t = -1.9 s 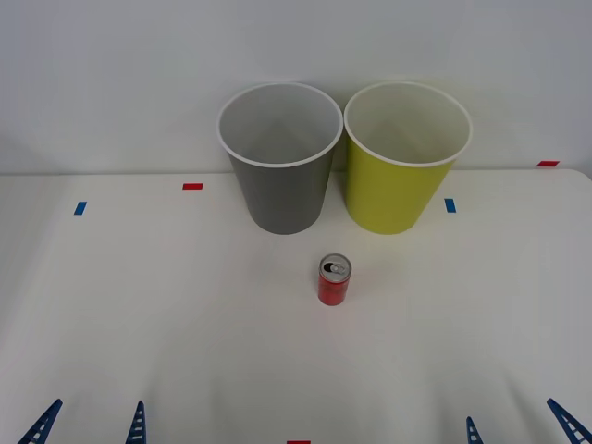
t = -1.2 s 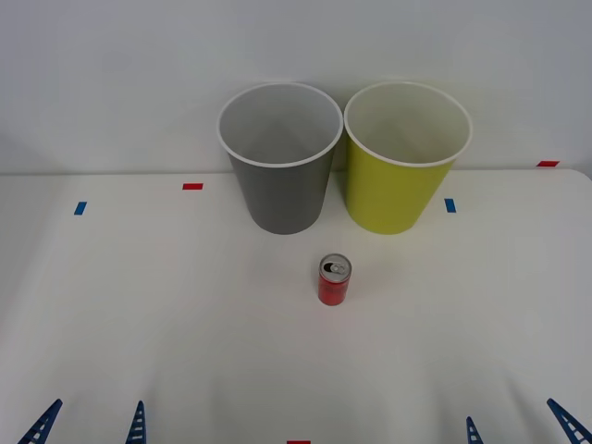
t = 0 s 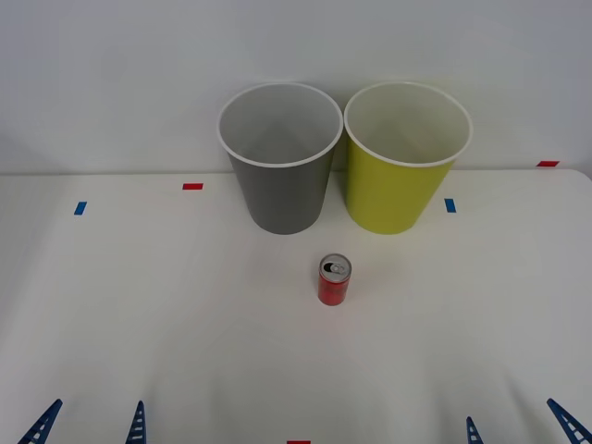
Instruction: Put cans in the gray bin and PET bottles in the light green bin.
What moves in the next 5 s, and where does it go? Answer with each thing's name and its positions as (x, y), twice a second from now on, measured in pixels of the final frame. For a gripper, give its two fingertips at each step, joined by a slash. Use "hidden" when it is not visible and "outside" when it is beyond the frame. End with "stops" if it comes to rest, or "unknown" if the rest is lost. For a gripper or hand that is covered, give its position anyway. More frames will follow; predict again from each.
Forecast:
robot's right gripper: (473, 420)/(547, 403) (473, 420)/(547, 403) (462, 428)/(534, 410) (403, 393)/(466, 366) (370, 354)/(428, 328) (345, 319)/(400, 296) (323, 293)/(377, 272) (311, 282)/(363, 260) (300, 278)/(351, 255) (316, 269)/(336, 260) (325, 264)/(326, 264)

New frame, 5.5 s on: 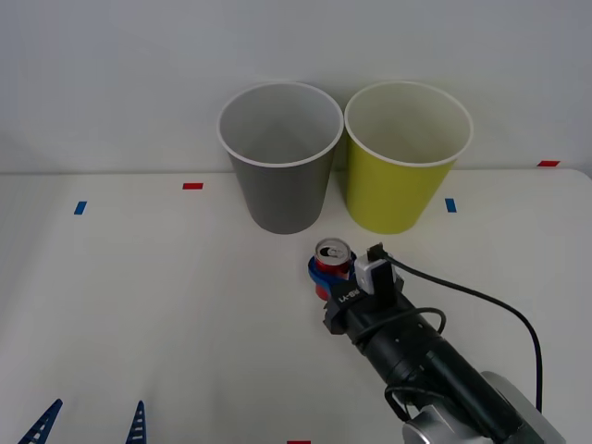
red soda can: (331, 269) (328, 248) (307, 182) (296, 110) (289, 59) (281, 60) (274, 61) hidden hidden hidden hidden
robot's right gripper: (321, 252)/(322, 252) (317, 233)/(318, 232) (292, 163)/(293, 162) (280, 90)/(282, 90) (274, 37)/(275, 37) (267, 40)/(269, 40) (259, 41)/(261, 41) (232, 41)/(283, 29) (229, 48)/(298, 26) (303, 105)/(373, 84) (368, 165)/(441, 146)

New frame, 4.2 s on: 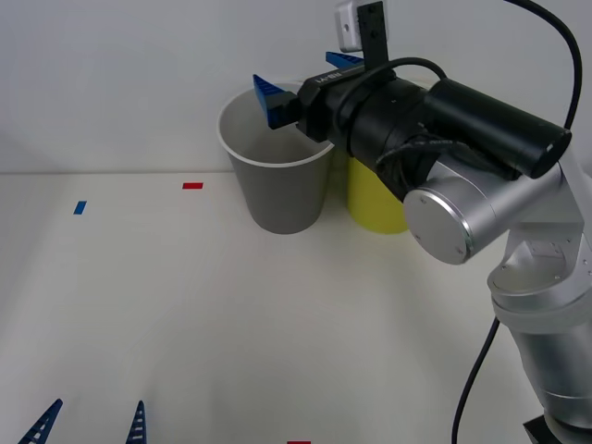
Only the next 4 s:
robot's right gripper: (255, 75)/(322, 54) (331, 121)/(404, 100) (382, 185)/(455, 168) (391, 207)/(462, 192) (398, 234)/(465, 216) (426, 300)/(495, 286) (446, 343)/(514, 332) (463, 390)/(537, 378) (461, 410)/(536, 399)

